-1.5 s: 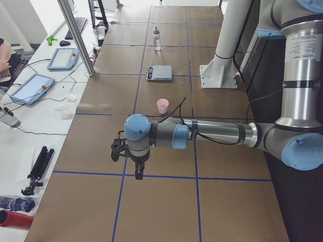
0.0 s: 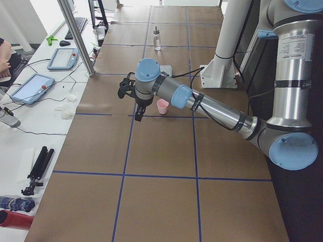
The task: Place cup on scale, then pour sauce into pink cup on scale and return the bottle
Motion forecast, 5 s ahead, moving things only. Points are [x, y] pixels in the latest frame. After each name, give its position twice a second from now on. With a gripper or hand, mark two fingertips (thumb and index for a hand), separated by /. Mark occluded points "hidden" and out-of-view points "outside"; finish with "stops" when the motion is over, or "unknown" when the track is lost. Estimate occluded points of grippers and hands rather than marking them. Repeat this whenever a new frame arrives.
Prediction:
pink cup: [163, 106] [163, 106] [163, 106] [163, 106] [163, 106] [163, 106] [164, 106] [164, 103] [161, 87] [159, 71] [159, 65]
robot's left gripper: [139, 119]/[145, 104] [149, 108]/[150, 94] [161, 108]/[158, 97] [165, 110]/[161, 100] [165, 111]/[162, 100] [166, 115]/[163, 105] [166, 114]/[164, 107] [167, 108]/[167, 108] [165, 88]/[165, 88] [160, 72]/[160, 72] [163, 67]/[163, 67]
robot's right gripper: [161, 1]/outside [161, 0]/outside [161, 0]/outside outside outside outside outside outside outside [156, 3]/[157, 0] [156, 5]/[157, 2]

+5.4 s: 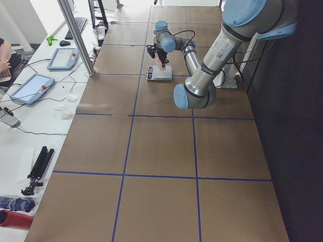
robot's left gripper: [164, 67]/[164, 67] [164, 68]/[164, 67] [165, 69]/[163, 67] [167, 68]/[163, 61] [170, 68]/[166, 59] [166, 70]/[163, 60] [156, 80]/[156, 70] [149, 92]/[152, 83] [147, 95]/[151, 85] [145, 96]/[149, 87] [145, 98]/[148, 88]
robot's right gripper: [156, 5]/[157, 3] [155, 5]/[156, 3] [155, 4]/[156, 2] [156, 4]/[156, 2] [162, 3]/[162, 1] [169, 14]/[170, 10] [174, 29]/[175, 24] [171, 36]/[172, 31] [168, 40]/[167, 35] [165, 39]/[165, 33] [161, 42]/[161, 36]

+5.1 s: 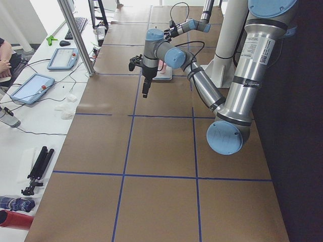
clear glass sauce bottle: hidden hidden hidden hidden [151, 31] [149, 27] [150, 30] [152, 35] [156, 39] [158, 42] [157, 42]
robot's left gripper: [145, 98]/[148, 88] [145, 97]/[148, 88] [145, 97]/[148, 88] [145, 97]/[148, 87] [144, 96]/[147, 87] [142, 97]/[146, 88] [133, 109]/[140, 99] [113, 146]/[126, 135] [106, 168]/[121, 155] [109, 180]/[123, 165] [111, 186]/[125, 172]
robot's right gripper: [160, 43]/[160, 36] [157, 44]/[157, 37] [155, 44]/[155, 37] [151, 42]/[151, 38] [147, 37]/[147, 31] [146, 35]/[145, 29] [146, 36]/[144, 29] [150, 42]/[147, 34] [153, 45]/[151, 37] [157, 47]/[155, 39] [156, 48]/[154, 40]

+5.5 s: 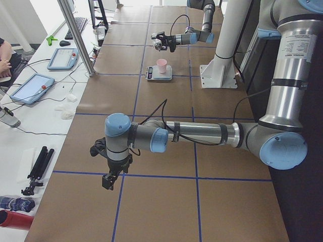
person's hand: [8, 61]/[12, 66] [8, 61]/[11, 66] [9, 63]/[12, 68] [10, 64]/[13, 69] [9, 69]/[11, 74] [5, 77]/[3, 83] stops
robot's left gripper: [112, 188]/[125, 173] [111, 188]/[125, 173] [111, 188]/[125, 173] [111, 188]/[125, 173] [111, 188]/[125, 173] [111, 188]/[125, 173] [111, 188]/[125, 173] [110, 188]/[124, 173] [108, 188]/[123, 172] [107, 186]/[121, 171] [105, 185]/[119, 170]

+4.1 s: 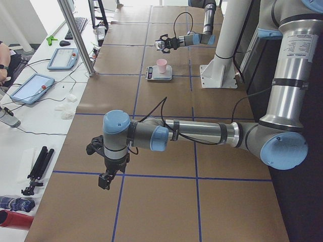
clear glass sauce bottle: [159, 45] [158, 43] [157, 42] [157, 40] [157, 38] stops
robot's left gripper: [108, 187]/[122, 172] [106, 186]/[121, 170] [105, 185]/[119, 169] [105, 179]/[119, 164] [104, 177]/[119, 162] stops
robot's right gripper: [157, 49]/[155, 41] [158, 49]/[157, 42] [156, 48]/[155, 42] [153, 44]/[152, 38] [153, 40]/[153, 36] stops

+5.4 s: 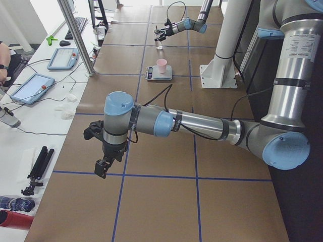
robot's left gripper: [103, 176]/[118, 162] [103, 176]/[118, 161] [103, 176]/[118, 161] [103, 176]/[118, 161] [103, 176]/[118, 161] [104, 176]/[119, 162] [105, 177]/[120, 162] [104, 176]/[119, 162] [103, 175]/[118, 161] [104, 176]/[119, 161] [109, 183]/[123, 167]
robot's right gripper: [155, 40]/[156, 35] [155, 40]/[156, 35] [156, 38]/[156, 32] [160, 37]/[160, 32] [164, 37]/[164, 32] [167, 30]/[167, 24] [168, 25]/[168, 17] [162, 19]/[161, 11] [152, 12]/[151, 5] [149, 6]/[148, 3] [155, 7]/[155, 3]

